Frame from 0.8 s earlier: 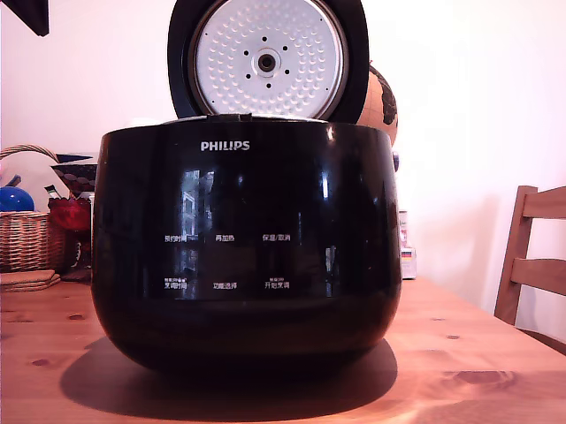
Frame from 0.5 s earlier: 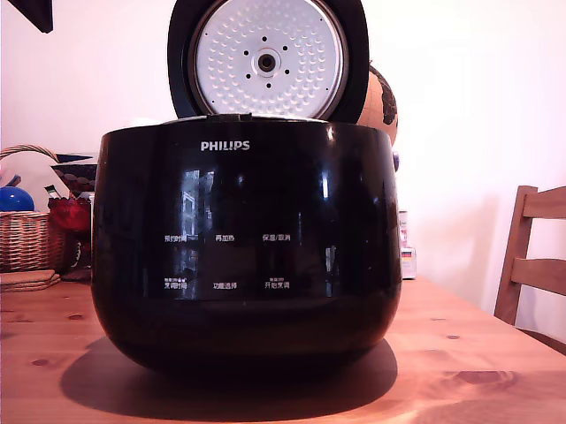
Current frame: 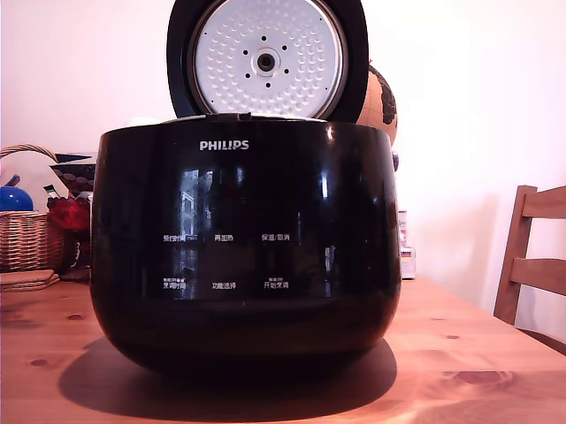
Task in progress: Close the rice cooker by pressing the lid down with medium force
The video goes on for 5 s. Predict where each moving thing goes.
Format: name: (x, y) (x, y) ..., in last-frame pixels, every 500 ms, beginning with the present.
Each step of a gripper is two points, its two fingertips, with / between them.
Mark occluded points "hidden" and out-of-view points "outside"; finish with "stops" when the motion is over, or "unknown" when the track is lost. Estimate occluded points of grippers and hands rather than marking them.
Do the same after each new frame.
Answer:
black rice cooker lid: (267, 51) (267, 51) (267, 51) (267, 51) (266, 50) (260, 48) (254, 56) (251, 64) (253, 58) (252, 63) (250, 75)
black robot gripper: outside outside outside (232, 56)/(239, 52) (242, 69)/(249, 65) (242, 75)/(249, 72) (234, 74)/(242, 70) (230, 66)/(237, 63) (234, 43)/(241, 40) (237, 36)/(244, 33) (224, 51)/(231, 47)

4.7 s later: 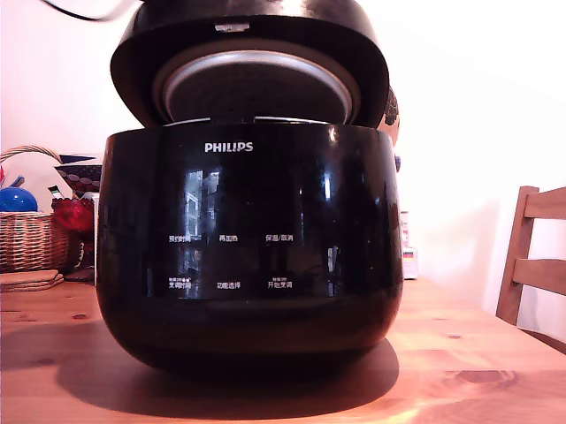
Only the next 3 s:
black rice cooker lid: (250, 69) (250, 79) (250, 89) (250, 92) (250, 97) stops
black robot gripper: (237, 40)/(244, 36) (216, 59)/(223, 54) (195, 78)/(202, 72) (200, 79)/(207, 74) (196, 85)/(204, 79) (191, 83)/(199, 77) outside

